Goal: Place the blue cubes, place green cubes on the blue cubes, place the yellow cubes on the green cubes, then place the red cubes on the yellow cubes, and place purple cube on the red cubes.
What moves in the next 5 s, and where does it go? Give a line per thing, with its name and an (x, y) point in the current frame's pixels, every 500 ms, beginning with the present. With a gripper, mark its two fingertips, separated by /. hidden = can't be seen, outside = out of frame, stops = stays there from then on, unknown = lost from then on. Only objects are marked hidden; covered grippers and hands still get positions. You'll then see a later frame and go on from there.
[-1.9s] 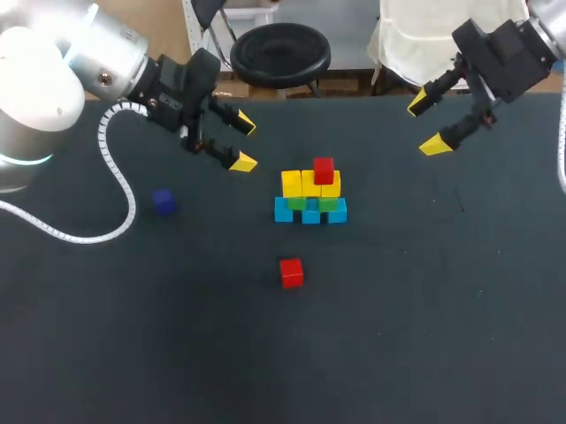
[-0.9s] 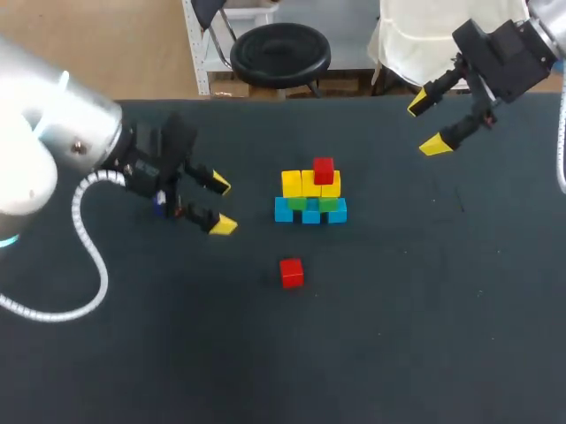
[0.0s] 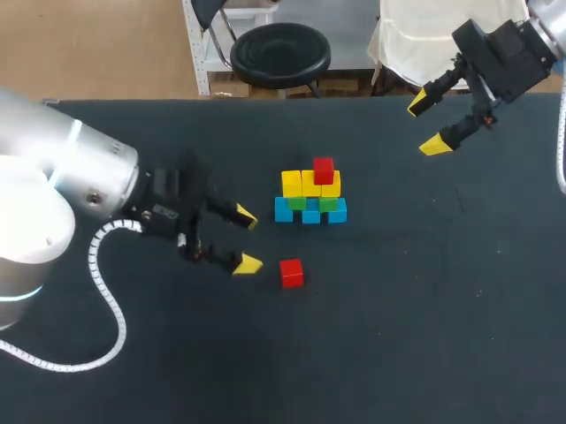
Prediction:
robot's left gripper: (252, 224)/(256, 263) (270, 243)/(270, 280) (277, 236)/(282, 279) (269, 243)/(281, 285) (281, 245)/(295, 287) (286, 253)/(297, 284) (285, 248)/(299, 287) (286, 250)/(297, 282) (286, 252)/(294, 275) (285, 256)/(293, 278) (285, 257)/(292, 277)

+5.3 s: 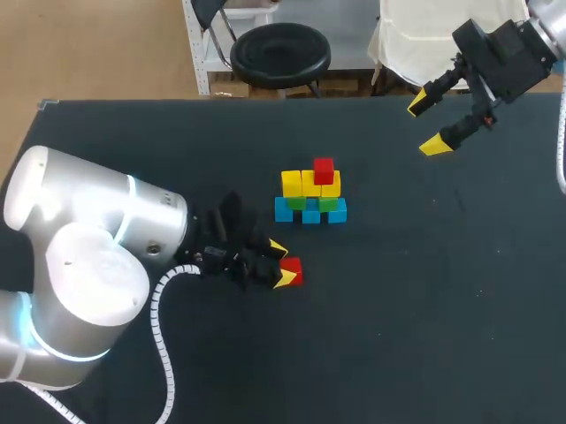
red cube: (290, 272) (291, 269) (293, 261) (294, 250) (291, 239) (283, 218) (276, 186) (279, 175) (279, 175) (281, 169) (283, 167)
robot's left gripper: (284, 255)/(291, 276) (285, 259)/(290, 273) (288, 250)/(292, 266) (290, 237)/(293, 252) (290, 237)/(293, 252) (283, 210)/(287, 225) (269, 172)/(275, 186) (273, 166)/(279, 180) (273, 166)/(279, 180) (275, 162)/(281, 176) (278, 158)/(282, 171)

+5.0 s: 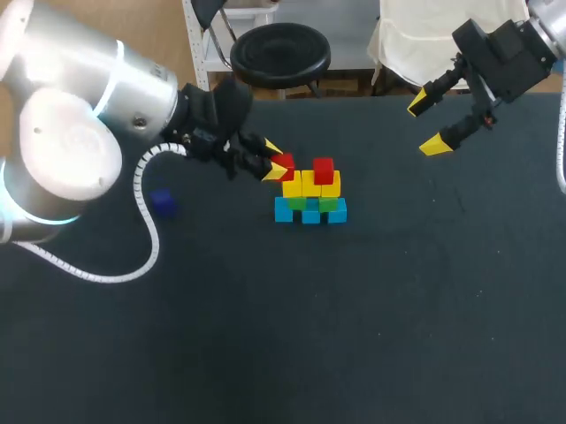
red cube: (283, 167) (284, 163) (293, 152) (297, 165) (297, 169) (299, 169) (301, 169) stops
robot's left gripper: (278, 158)/(282, 171) (280, 154)/(283, 167) (289, 141)/(290, 154) (295, 156)/(296, 167) (292, 161)/(294, 172) (296, 162)/(297, 174) stops

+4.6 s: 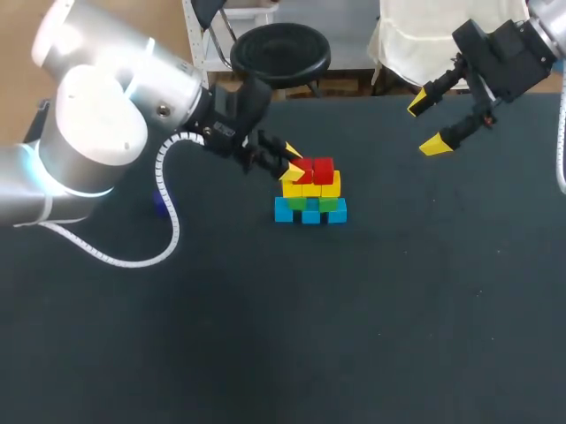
robot's left gripper: (298, 162)/(300, 174) (299, 163)/(300, 175) (296, 158)/(300, 175) (282, 145)/(287, 161) (275, 167)/(276, 167) (287, 169)/(287, 169) (290, 172)/(290, 172) (284, 166)/(284, 166) (266, 146)/(272, 166) (264, 139)/(274, 174) (260, 141)/(271, 175)

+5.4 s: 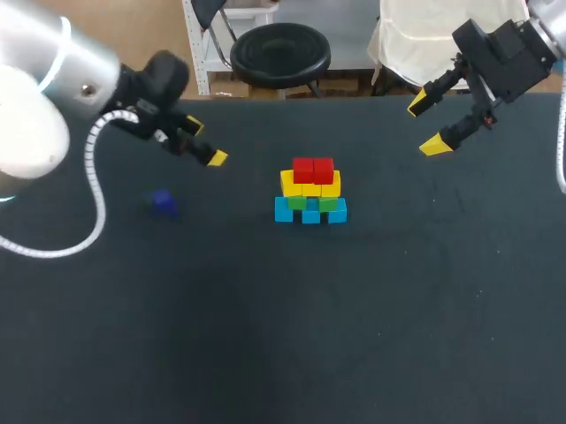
robot's left gripper: (201, 131)/(223, 158) (146, 160)/(176, 188) (136, 162)/(166, 194) (130, 167)/(159, 195) (106, 176)/(130, 203) (115, 174)/(136, 206) (117, 191)/(135, 231) (138, 191)/(155, 231) (146, 188)/(165, 222) (152, 197)/(167, 222) (161, 206)/(162, 208)

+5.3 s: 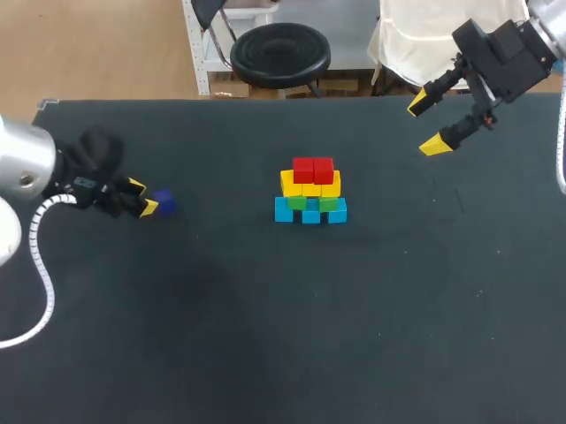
purple cube: (163, 201) (163, 201) (163, 201) (162, 200) (159, 198) (156, 199) (157, 200) (159, 201) (166, 195) (180, 176) (184, 171)
robot's left gripper: (142, 193)/(152, 206) (140, 184)/(161, 214) (143, 185)/(162, 216) (154, 187)/(169, 214) (156, 193)/(162, 204) (145, 183)/(162, 214) (149, 191)/(158, 208) (149, 195)/(155, 206) (159, 186)/(163, 197) (176, 168)/(177, 181) (178, 162)/(179, 176)

